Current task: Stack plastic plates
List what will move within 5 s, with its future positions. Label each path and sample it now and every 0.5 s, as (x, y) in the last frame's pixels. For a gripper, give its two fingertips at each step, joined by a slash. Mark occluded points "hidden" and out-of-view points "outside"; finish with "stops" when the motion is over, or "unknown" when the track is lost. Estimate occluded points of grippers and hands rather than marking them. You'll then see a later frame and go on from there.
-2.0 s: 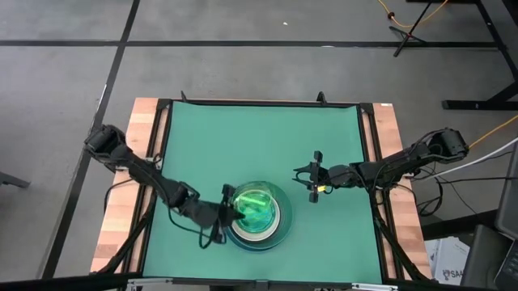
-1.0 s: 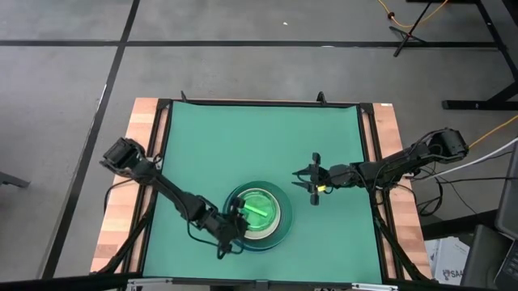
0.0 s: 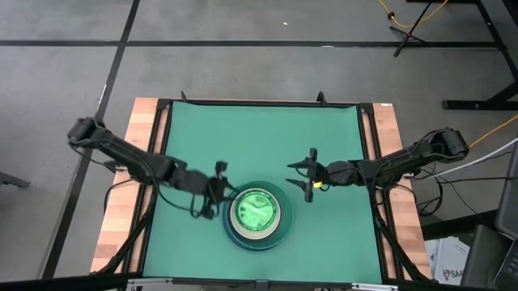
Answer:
robot's left gripper: (240, 194)/(238, 200) (225, 164)/(224, 170) (210, 152)/(210, 157) (201, 153)/(201, 153) (205, 160)/(205, 160) stops
robot's right gripper: (285, 180)/(287, 167) (285, 157)/(287, 149) (296, 150)/(296, 147) (316, 146)/(316, 146) (323, 146)/(323, 146) (321, 150)/(321, 150) (324, 151)/(324, 151) stops

